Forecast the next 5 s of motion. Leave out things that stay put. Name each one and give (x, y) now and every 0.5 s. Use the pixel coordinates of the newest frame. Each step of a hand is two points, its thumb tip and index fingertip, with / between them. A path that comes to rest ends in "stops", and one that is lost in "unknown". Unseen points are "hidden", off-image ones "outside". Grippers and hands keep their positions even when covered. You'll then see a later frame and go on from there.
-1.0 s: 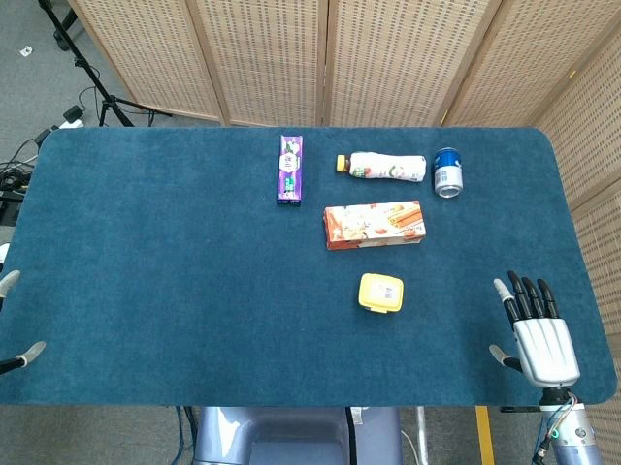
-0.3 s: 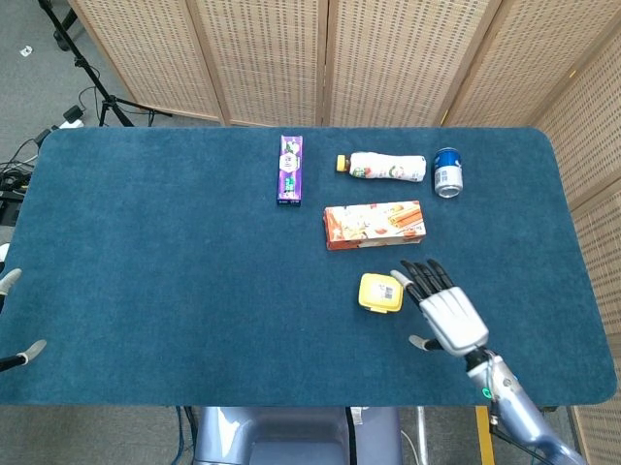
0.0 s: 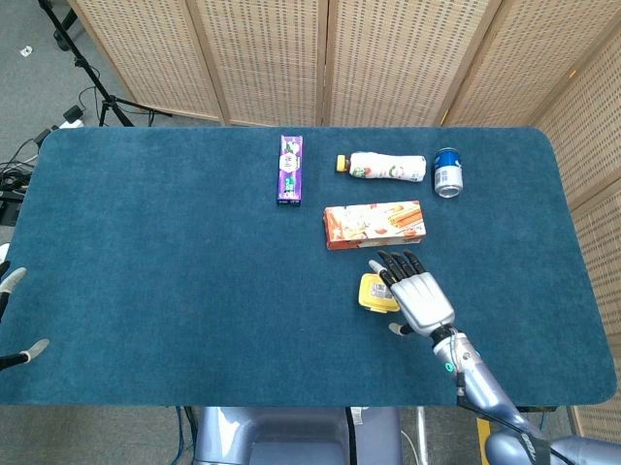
green container with yellow lid: (380, 293) (380, 293) (378, 291) (371, 287) (359, 281) (377, 287) (385, 294) (385, 294) (385, 294) (385, 291) (375, 286)
right robot hand: (390, 325)/(370, 262) (372, 318)/(358, 266) (362, 306)/(351, 265) (356, 299)/(345, 262) (343, 297)/(352, 264) (365, 301)/(378, 269) (383, 303)/(371, 254) (386, 318)/(365, 259) (379, 325)/(357, 267) (373, 297)/(364, 260) (362, 299)/(356, 260)

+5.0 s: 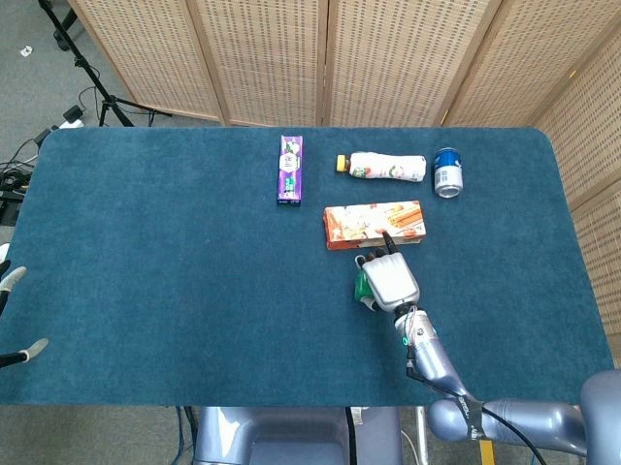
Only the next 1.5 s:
green container with yellow lid: (375, 286) (360, 281) (376, 290) (383, 287)
left robot hand: (48, 340)/(25, 267) (53, 341)/(35, 270) (58, 341)/(41, 270) (59, 342)/(43, 270)
right robot hand: (362, 299)/(356, 260) (353, 293)/(354, 257) (374, 299)/(374, 263) (385, 295)/(381, 248)

